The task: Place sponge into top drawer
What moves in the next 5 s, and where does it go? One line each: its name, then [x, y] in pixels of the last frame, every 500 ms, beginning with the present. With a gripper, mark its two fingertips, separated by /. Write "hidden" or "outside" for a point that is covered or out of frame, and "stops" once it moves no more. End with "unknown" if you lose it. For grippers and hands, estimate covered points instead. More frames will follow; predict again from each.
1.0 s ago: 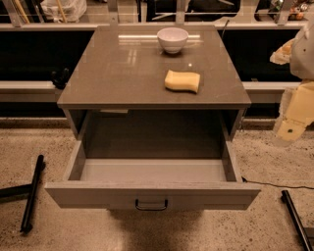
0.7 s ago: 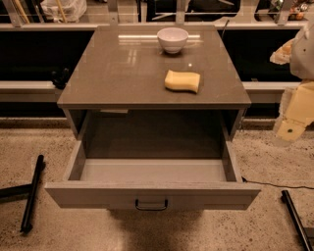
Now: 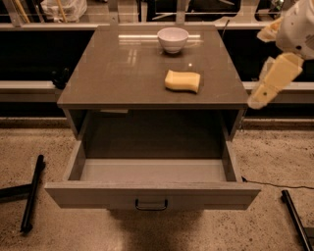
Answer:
yellow sponge: [183, 81] [183, 81] [183, 81] [183, 81] [183, 81] [183, 81] [181, 83] [183, 85] [194, 85] [191, 91] [184, 108]
robot gripper with yellow fingers: [254, 105]/[255, 92] [228, 86]/[230, 75] [216, 87]/[219, 75] [197, 89]/[199, 77] [185, 91]/[188, 79] [178, 94]/[181, 81] [175, 93]/[178, 82] [179, 92]/[181, 82] [191, 93]/[192, 81] [188, 99]/[189, 87] [181, 116]/[182, 102]

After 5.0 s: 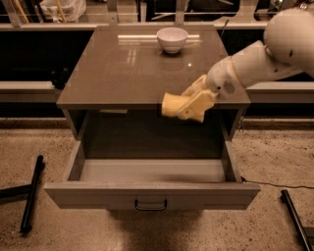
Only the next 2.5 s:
yellow sponge: [184, 108] [180, 125] [176, 142] [173, 152] [171, 149] [171, 143]
robot gripper with yellow fingers: [181, 116]/[182, 102] [177, 132]/[178, 120] [173, 148]/[174, 137] [170, 158]/[171, 148] [168, 154]/[170, 145] [168, 149]/[171, 140]

